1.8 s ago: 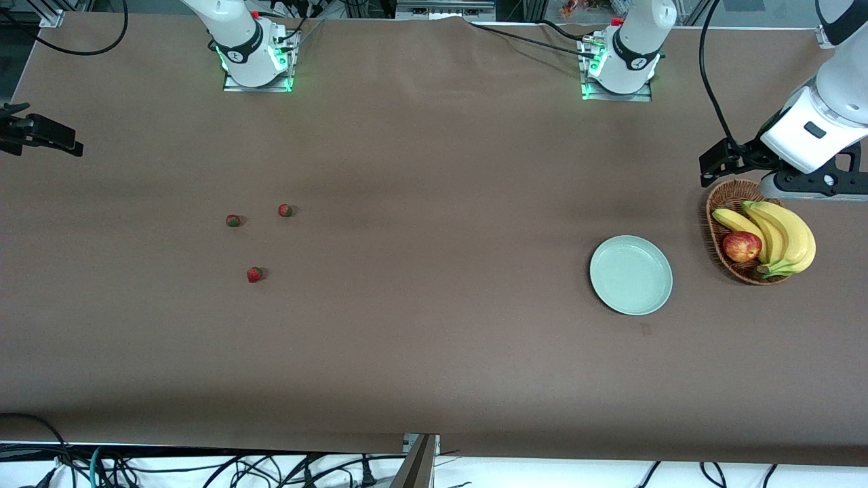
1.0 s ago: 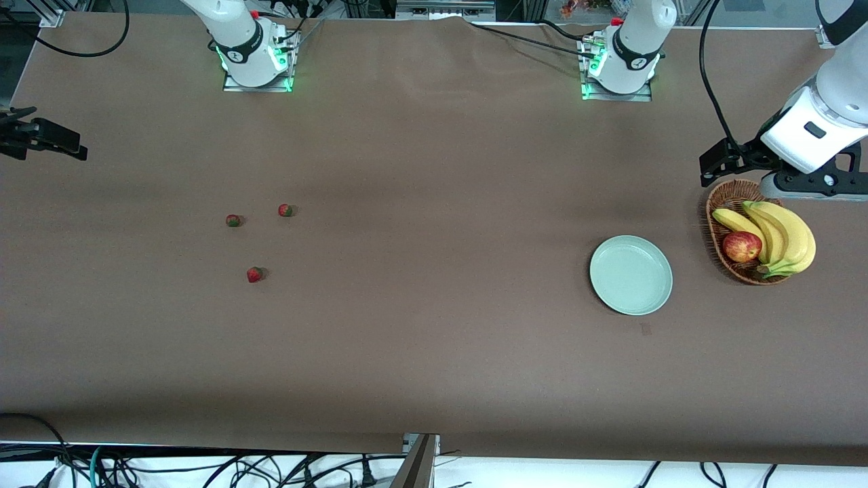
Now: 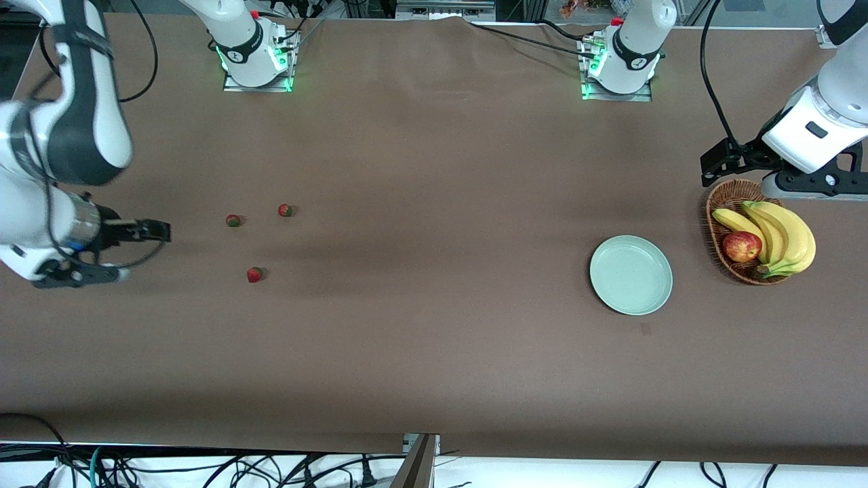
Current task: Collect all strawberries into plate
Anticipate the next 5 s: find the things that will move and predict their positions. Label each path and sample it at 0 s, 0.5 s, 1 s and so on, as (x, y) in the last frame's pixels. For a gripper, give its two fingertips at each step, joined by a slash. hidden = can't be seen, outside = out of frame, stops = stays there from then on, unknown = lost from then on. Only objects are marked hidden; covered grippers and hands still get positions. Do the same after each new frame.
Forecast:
red strawberry: (255, 275) hidden hidden hidden hidden hidden hidden hidden hidden (490, 218) (490, 218)
robot's left gripper: (704, 182)/(760, 184) (704, 181)/(760, 184) (704, 181)/(760, 184) (700, 177)/(755, 179) (692, 183)/(746, 186) (691, 178)/(744, 182) (691, 178)/(744, 182) (690, 178)/(744, 182) (690, 178)/(744, 182) (659, 189)/(706, 194) (554, 221)/(593, 233)
robot's right gripper: (119, 238)/(166, 235) (189, 269)/(229, 266) (219, 270)/(254, 270) (231, 274)/(265, 274) (245, 274)/(257, 274) (273, 279)/(286, 280) (394, 258)/(406, 262) (471, 227)/(483, 230) (466, 227)/(490, 232) (391, 262)/(428, 265) (299, 276)/(336, 278)

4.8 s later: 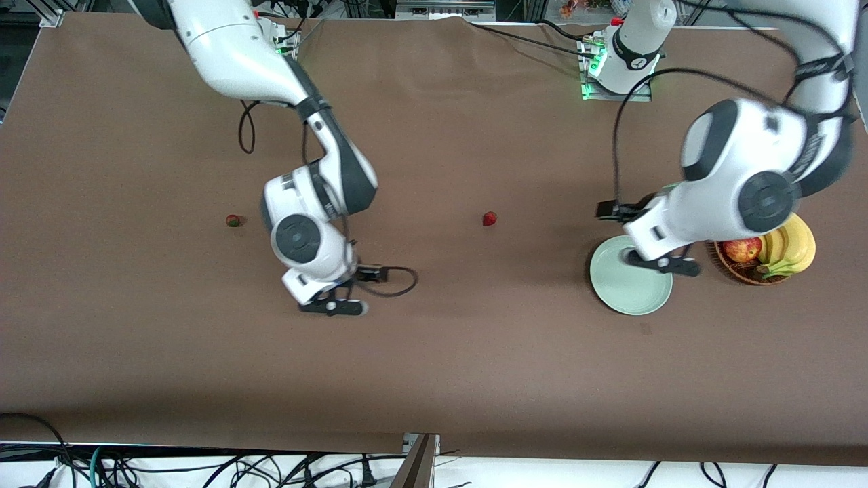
robot's left gripper: (607, 213)/(649, 221) (510, 226)/(545, 241) (491, 221)/(525, 233) (474, 213)/(507, 221) (474, 214)/(507, 222) (482, 219)/(498, 223) (494, 214)/(506, 217) (539, 233)/(550, 240) (597, 256)/(606, 267) (609, 261)/(616, 272) (607, 257)/(617, 274)
robot's right gripper: (340, 274)/(378, 277) (262, 260)/(298, 264) (263, 221)/(297, 224) (267, 204)/(300, 206) (274, 203)/(293, 204) (273, 204)/(292, 206) (276, 207)/(288, 208) (281, 224)/(293, 225) (351, 241)/(363, 243) (435, 244)/(447, 248) (472, 240)/(484, 243)

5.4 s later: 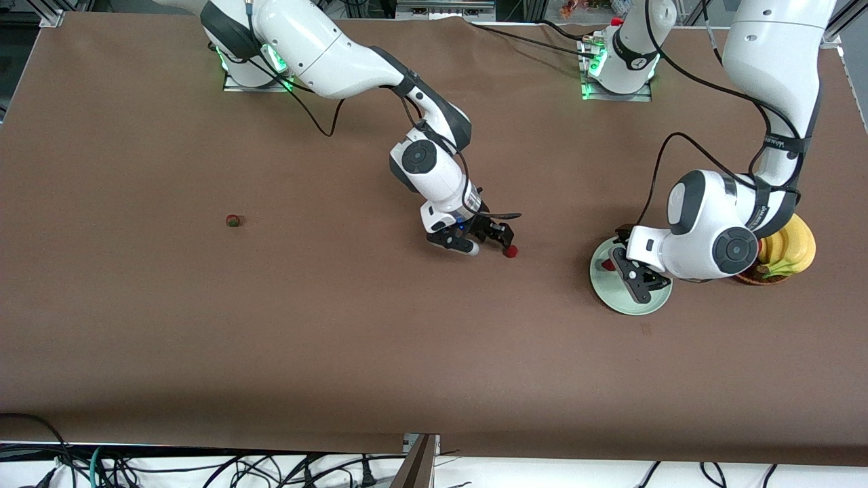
robot's left gripper: (617, 242)/(635, 275) (595, 235)/(615, 265) (536, 241)/(558, 271) (509, 243)/(530, 272) (513, 247)/(528, 268) (520, 254)/(527, 264) (564, 248)/(572, 259) (619, 258)/(625, 270) (630, 265)/(636, 276) (627, 257)/(639, 284) (627, 246)/(644, 279)
robot's right gripper: (483, 238)/(505, 244) (425, 254)/(459, 264) (331, 260)/(367, 266) (264, 243)/(300, 244) (225, 230)/(260, 227) (208, 225)/(241, 218) (211, 220)/(241, 214) (222, 218)/(233, 216) (260, 231)/(272, 231) (342, 246)/(353, 248) (421, 257)/(431, 261)

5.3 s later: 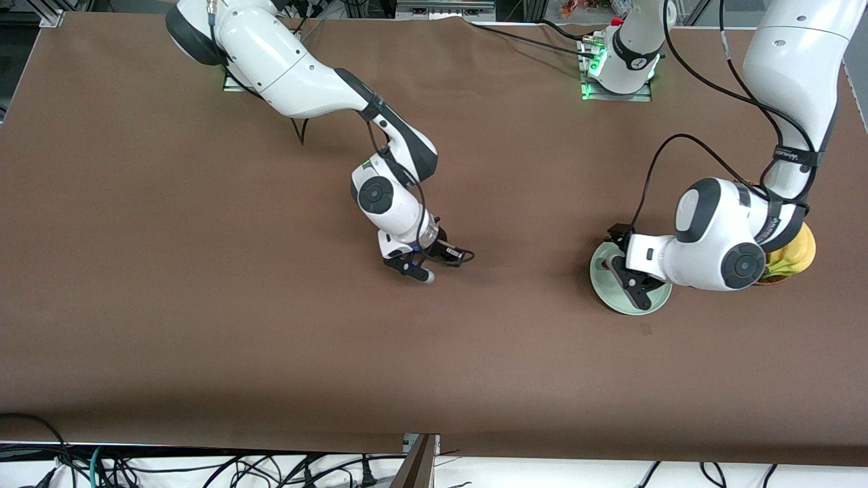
dark red strawberry: hidden hidden (464, 258) (464, 258) (464, 258) hidden hidden hidden hidden hidden (637, 289)
robot's left gripper: (608, 239)/(628, 270) (561, 229)/(585, 257) (522, 239)/(548, 264) (461, 237)/(489, 259) (456, 241)/(483, 261) (452, 246)/(475, 263) (459, 254)/(469, 262) (479, 260)/(489, 267) (543, 257)/(552, 266) (609, 271)/(616, 283) (634, 282)/(639, 295)
robot's right gripper: (447, 257)/(457, 261) (451, 259)/(472, 268) (384, 266)/(419, 275) (277, 261)/(316, 265) (156, 238)/(203, 238) (71, 187)/(127, 187) (55, 165)/(112, 167) (46, 149)/(105, 151) stops

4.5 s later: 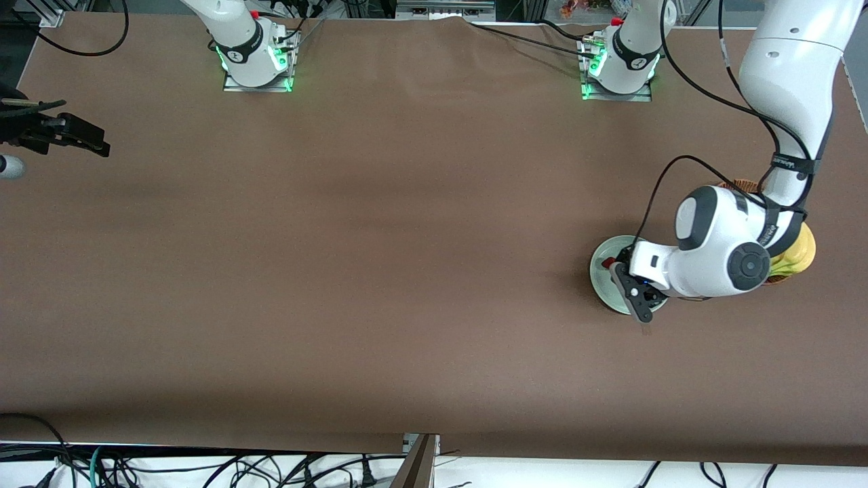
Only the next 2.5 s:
robot's left gripper: (613, 272)/(619, 284) (634, 282)/(639, 295) (637, 266)/(650, 301) (652, 241)/(674, 277) (687, 216)/(724, 247) (708, 190)/(761, 210)

